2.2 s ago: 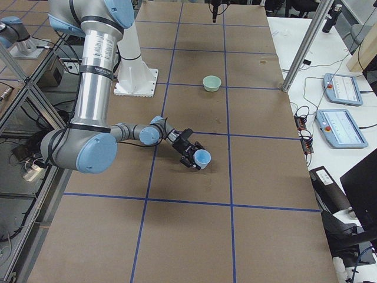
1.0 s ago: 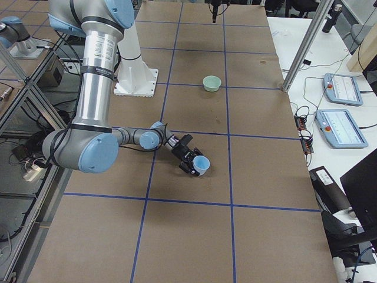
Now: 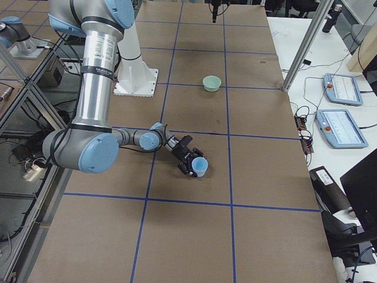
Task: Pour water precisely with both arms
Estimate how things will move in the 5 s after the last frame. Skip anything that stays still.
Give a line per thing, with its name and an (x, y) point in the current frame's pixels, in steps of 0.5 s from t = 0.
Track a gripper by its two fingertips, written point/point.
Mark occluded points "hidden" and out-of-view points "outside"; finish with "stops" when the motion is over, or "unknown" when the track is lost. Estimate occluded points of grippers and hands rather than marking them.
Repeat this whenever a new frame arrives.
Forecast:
robot's left gripper: (217, 13)/(216, 21) (217, 13)/(216, 21) (217, 13)/(216, 21) (217, 13)/(216, 21) (217, 13)/(216, 21) (217, 13)/(216, 21) (217, 13)/(216, 21) (217, 13)/(216, 21) (220, 16)/(219, 24) (226, 31)/(227, 38) (221, 52)/(223, 56)
robot's right gripper: (206, 166)/(197, 177) (206, 163)/(197, 174) (204, 164)/(195, 175) (201, 159)/(192, 169) (198, 156)/(189, 167) (191, 143)/(181, 152) (190, 121)/(180, 128) (202, 105)/(194, 110) (221, 103)/(218, 107) (248, 122)/(249, 129) (262, 144)/(265, 154)

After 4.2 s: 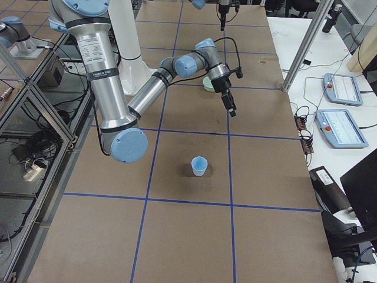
pale green bowl: (212, 83) (212, 83) (212, 83) (212, 83) (212, 83) (212, 83) (212, 83) (212, 83) (213, 82) (213, 81) (215, 65)
robot's left gripper: (224, 22)/(223, 29) (226, 41)/(227, 47) (215, 59)/(216, 63) (209, 69)/(210, 75) (210, 74)/(211, 80) (211, 77)/(211, 81) (212, 77)/(212, 80) (213, 77)/(213, 79) (213, 78)/(213, 79) (214, 77)/(214, 77) (215, 63)/(216, 64)
robot's right gripper: (235, 111)/(234, 117) (256, 132)/(258, 140) (262, 154)/(267, 167) (253, 162)/(258, 179) (249, 162)/(254, 180) stops

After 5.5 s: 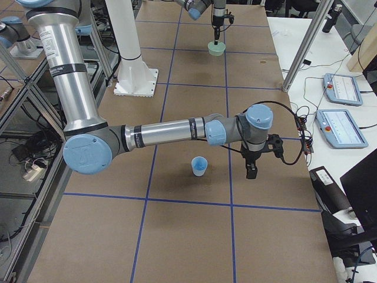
pale green bowl: (217, 48) (217, 32) (215, 29) (213, 27) (212, 26) (210, 28) (208, 31) (206, 34) stops
robot's left gripper: (218, 45)/(218, 45) (219, 28)/(218, 28) (217, 19)/(217, 19) (216, 19)/(216, 19) (214, 21)/(214, 21) (211, 25)/(211, 25) (209, 27)/(209, 27) (208, 28)/(208, 29) (208, 29)/(207, 30) (208, 27)/(207, 30) (211, 24)/(210, 28)

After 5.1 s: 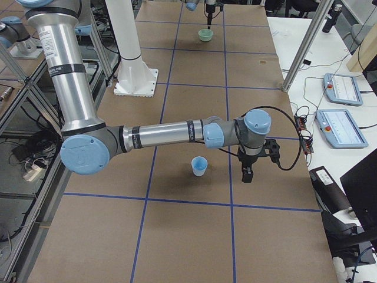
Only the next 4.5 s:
robot's left gripper: (211, 24)/(211, 28) (222, 13)/(220, 19) outside/(228, 5) outside/(224, 1) outside stops
robot's right gripper: (241, 162)/(244, 180) (237, 166)/(239, 184) (235, 165)/(237, 184) (231, 166)/(232, 186) (225, 167)/(224, 188) (224, 168)/(223, 188) (223, 169)/(223, 190) (221, 171)/(220, 192) stops

